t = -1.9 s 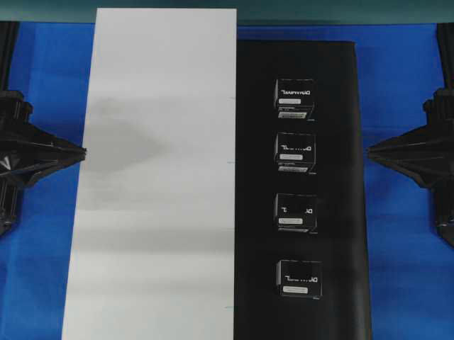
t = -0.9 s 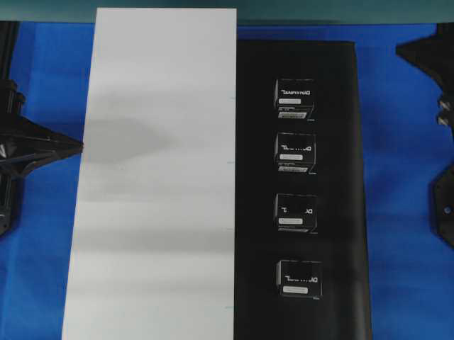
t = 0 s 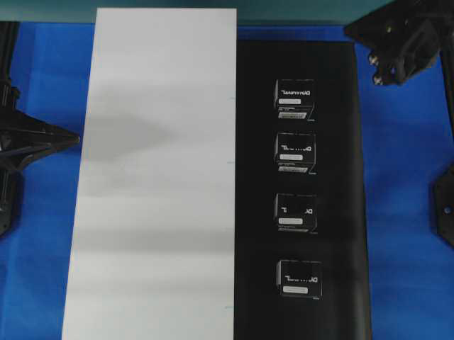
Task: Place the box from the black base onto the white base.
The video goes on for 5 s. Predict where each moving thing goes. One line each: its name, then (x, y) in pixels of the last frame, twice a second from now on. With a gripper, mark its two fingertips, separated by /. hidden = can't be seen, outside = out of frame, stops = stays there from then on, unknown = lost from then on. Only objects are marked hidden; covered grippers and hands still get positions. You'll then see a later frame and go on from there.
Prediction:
robot's right gripper: (344, 33)/(347, 30) (352, 44)/(353, 41) (338, 83)/(338, 66) (329, 101)/(335, 55) (319, 121)/(320, 76) (311, 118)/(312, 73) (305, 116)/(306, 72) (298, 118)/(299, 75) (288, 119)/(288, 74) (290, 119)/(290, 78) (291, 119)/(291, 91)

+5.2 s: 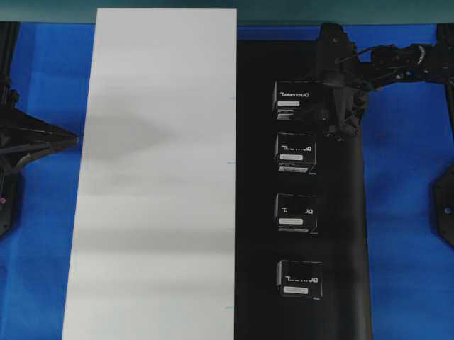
black Dynamixel box: (293, 101) (292, 87) (286, 70) (277, 61) (269, 55) (260, 51) (243, 57) (227, 63) (217, 71) stops
robot's left gripper: (54, 128)/(54, 128) (53, 127)/(53, 127) (53, 127)/(53, 127) (53, 127)/(53, 127) (53, 127)/(53, 127) (53, 127)/(53, 127) (47, 127)/(47, 127) (44, 127)/(44, 127) (42, 128)/(42, 128) (41, 134)/(41, 134) (41, 137)/(41, 137)
robot's right gripper: (291, 119)/(291, 91) (291, 109)/(293, 81) (283, 86)/(284, 55) (309, 69)/(310, 37) (287, 66)/(287, 32) (258, 77)/(257, 42) (238, 82)/(237, 49) (223, 86)/(223, 53) (215, 90)/(215, 57) (214, 92)/(216, 60) (215, 100)/(216, 55)

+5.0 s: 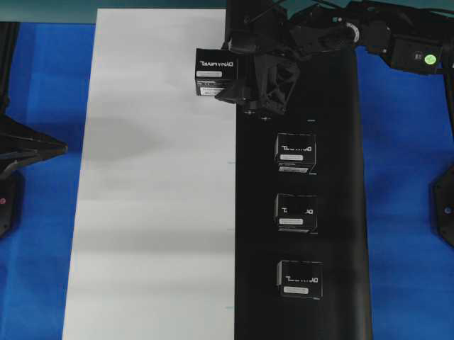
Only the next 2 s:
robot's right gripper: (215, 100)/(216, 55) (214, 102)/(216, 51) (218, 93)/(221, 42) (248, 92)/(250, 39) (272, 93)/(275, 37)

